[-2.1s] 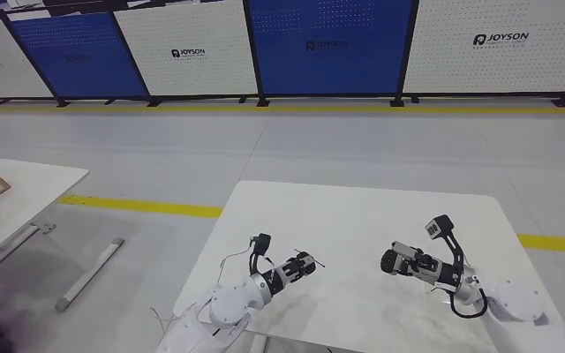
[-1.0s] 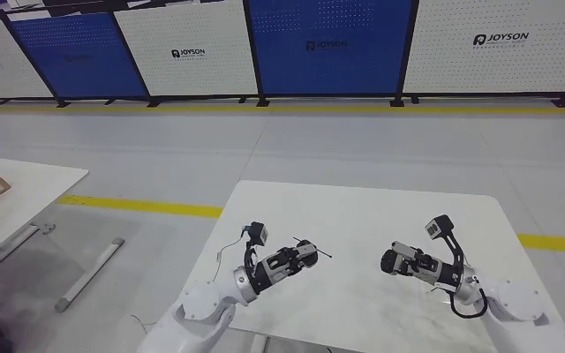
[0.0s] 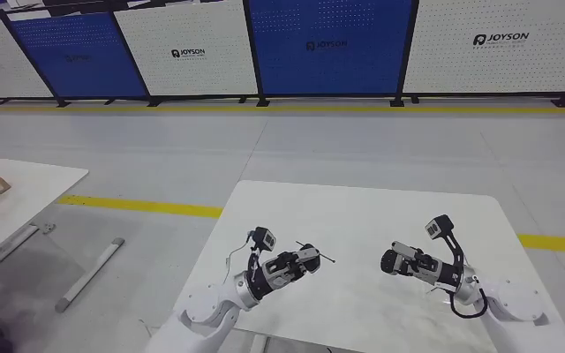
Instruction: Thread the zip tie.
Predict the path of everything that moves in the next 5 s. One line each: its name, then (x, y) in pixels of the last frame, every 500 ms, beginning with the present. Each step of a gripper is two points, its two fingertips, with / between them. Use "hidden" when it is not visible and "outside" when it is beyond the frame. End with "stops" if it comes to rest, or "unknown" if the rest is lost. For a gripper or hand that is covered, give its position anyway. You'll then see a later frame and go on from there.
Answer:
black zip tie: (315, 252) (329, 252) (325, 248) stops
robot's left gripper: (318, 249)/(318, 249) (334, 252)/(334, 252) (324, 241)/(324, 241) stops
robot's right gripper: (395, 244)/(382, 259) (395, 244)/(382, 259) (395, 244)/(382, 259) (395, 244)/(382, 259) (400, 248)/(406, 260) (397, 247)/(414, 255) (424, 259)/(447, 267) (425, 264)/(452, 275) (426, 260)/(463, 275) (424, 267)/(468, 282) (424, 267)/(469, 281)

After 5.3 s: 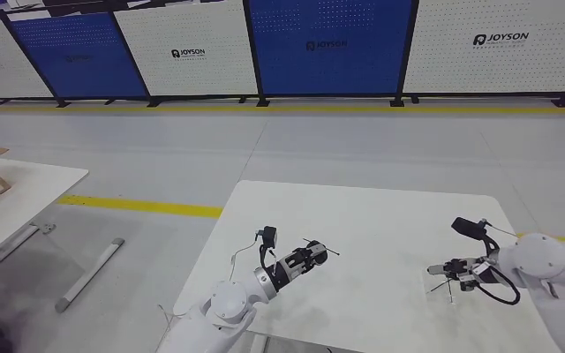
black zip tie: (449, 288) (449, 288) (449, 288) (449, 288) (447, 285) (443, 282) (444, 274) (445, 266) (444, 260) (439, 257) (434, 253)
robot's right gripper: (427, 270)/(463, 282) (434, 272)/(460, 282) (433, 274)/(454, 282) (434, 273)/(455, 281) (438, 275)/(449, 279) (443, 276)/(443, 276) (448, 268)/(449, 268) (448, 268)/(449, 268) (441, 253)/(441, 254) (440, 256)/(440, 256) (436, 246)/(436, 246)

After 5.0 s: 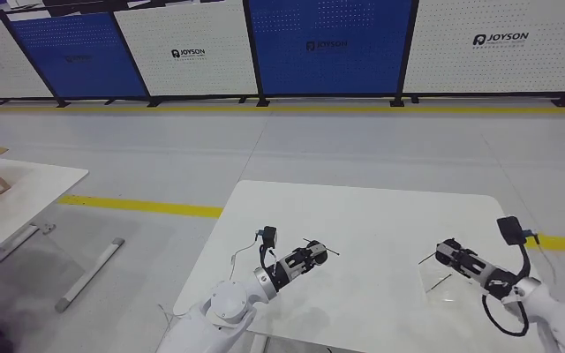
black zip tie: (321, 246) (328, 246) (335, 246) (339, 246) (339, 246) (339, 246) (339, 247) (340, 247) stops
black zip tie: (434, 253) (428, 256) (422, 259) (415, 261) (398, 261) (389, 261) (392, 258) (393, 253) (390, 253) stops
robot's left gripper: (325, 244)/(325, 244) (325, 244)/(325, 244) (329, 241)/(329, 241) (344, 244)/(344, 244) (344, 244)/(344, 244) (344, 244)/(344, 244) (344, 244)/(344, 244) (347, 247)/(347, 247) stops
robot's right gripper: (436, 246)/(436, 246) (419, 255)/(419, 255) (419, 255)/(419, 255) (419, 255)/(419, 255) (392, 253)/(392, 253) (391, 252)/(392, 252) (390, 253)/(391, 254) (389, 245)/(390, 245) (386, 243)/(386, 243) (388, 245)/(388, 245) (388, 248)/(388, 248)

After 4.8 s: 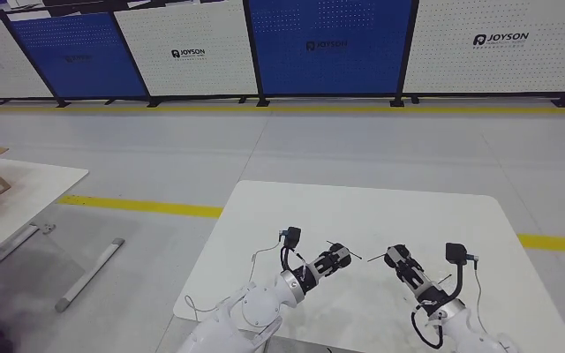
gray metal part: hidden hidden hidden hidden hidden hidden hidden hidden (15, 186) (27, 196) (28, 199)

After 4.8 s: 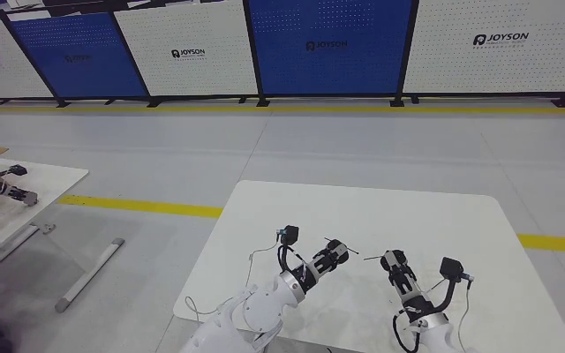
black zip tie: (383, 257) (383, 257) (383, 252) (382, 252) (380, 251) (378, 250) stops
robot's right gripper: (386, 251)/(386, 251) (386, 251)/(386, 251) (386, 247)/(386, 247) (385, 247)/(385, 247) (385, 247)/(385, 247) (380, 245)/(380, 245) stops

